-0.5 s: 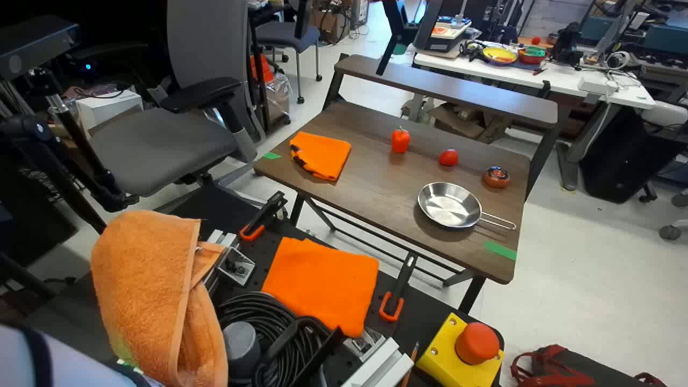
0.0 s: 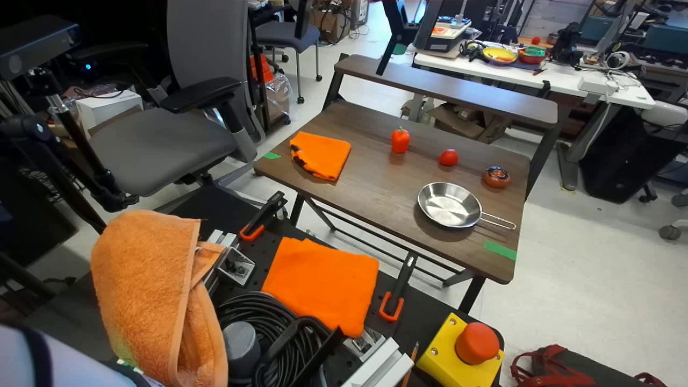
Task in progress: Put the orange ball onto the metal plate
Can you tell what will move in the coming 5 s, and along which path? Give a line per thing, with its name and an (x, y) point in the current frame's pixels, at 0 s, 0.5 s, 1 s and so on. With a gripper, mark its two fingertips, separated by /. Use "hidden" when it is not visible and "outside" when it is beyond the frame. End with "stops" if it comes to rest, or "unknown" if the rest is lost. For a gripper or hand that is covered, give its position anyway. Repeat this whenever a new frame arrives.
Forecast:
gripper: (376, 70)/(304, 37) (375, 63)/(305, 27) (441, 7)/outside (504, 24)/outside (511, 57)/(482, 25) (493, 87)/(472, 61) (477, 116)/(461, 93) (465, 136)/(449, 115) (458, 150)/(442, 132) (460, 159)/(444, 143) (460, 166)/(451, 157)

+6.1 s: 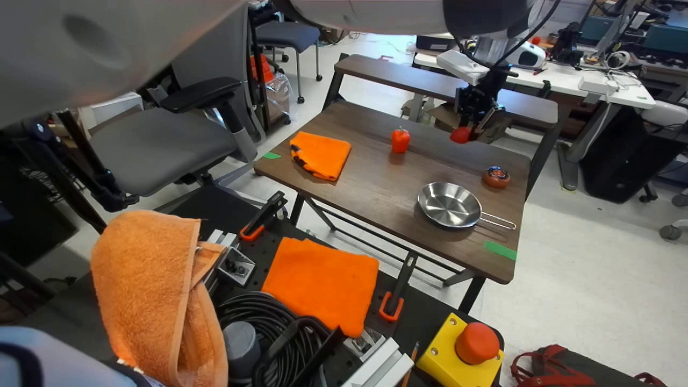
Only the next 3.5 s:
red-orange ball: (461, 134) (451, 158) (445, 166) (438, 158) (439, 162) (456, 172) (462, 186) (453, 199)
gripper: (470, 140)/(461, 133) (458, 167)/(448, 159) (457, 170)/(447, 161) (449, 164)/(438, 153) (445, 166)/(433, 153) (469, 181)/(459, 166) (475, 192)/(468, 178) (462, 209)/(455, 197)

